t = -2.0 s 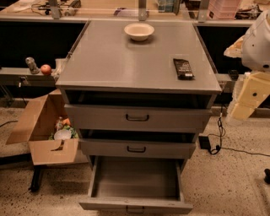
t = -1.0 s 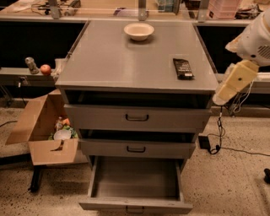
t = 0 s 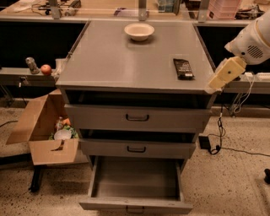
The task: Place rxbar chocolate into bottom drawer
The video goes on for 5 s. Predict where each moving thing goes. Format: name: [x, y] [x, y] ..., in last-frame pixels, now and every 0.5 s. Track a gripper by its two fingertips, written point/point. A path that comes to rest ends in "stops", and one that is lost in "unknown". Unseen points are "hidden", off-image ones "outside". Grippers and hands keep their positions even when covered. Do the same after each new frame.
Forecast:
black rxbar chocolate bar: [184, 69] [184, 69] [184, 69] [184, 69] [184, 69] [184, 69] [184, 69] [184, 69] [182, 67] [179, 64] [176, 61]
robot gripper with yellow fingers: [209, 90]/[210, 82] [198, 83]/[200, 76] [187, 76]/[190, 70] [180, 76]/[183, 70] [175, 77]/[178, 70] [171, 78]/[174, 71] [169, 78]/[173, 72] [169, 78]/[172, 72] [169, 74]/[171, 69] [169, 68]/[171, 63] [169, 63]/[171, 58]

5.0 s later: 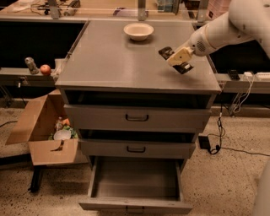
black rxbar chocolate bar: [176, 61] [175, 64] [174, 66] [174, 74] [174, 93] [172, 125] [172, 165] [167, 179] [163, 185] [157, 191] [151, 193]
robot gripper with yellow fingers: [169, 63]/[171, 58] [169, 67]/[171, 58] [170, 70]/[171, 59] [170, 80]/[171, 65] [172, 100]/[170, 82] [170, 132]/[168, 114] [168, 171]/[167, 154] [164, 184]/[162, 167] [160, 191]/[159, 175] [154, 196]/[154, 181] [148, 197]/[150, 183]

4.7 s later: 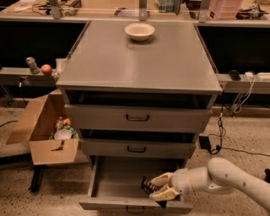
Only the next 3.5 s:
black rxbar chocolate bar: [154, 192] [150, 193] [149, 189] [148, 183] [148, 178] [148, 175] [149, 175] [150, 173]
robot gripper with yellow fingers: [151, 197]/[152, 182] [147, 197]/[148, 183] [146, 193]/[148, 180] [145, 187]/[147, 174] [144, 182]/[147, 171] [145, 178]/[148, 168] [146, 178]/[149, 169] [146, 175]/[151, 167]

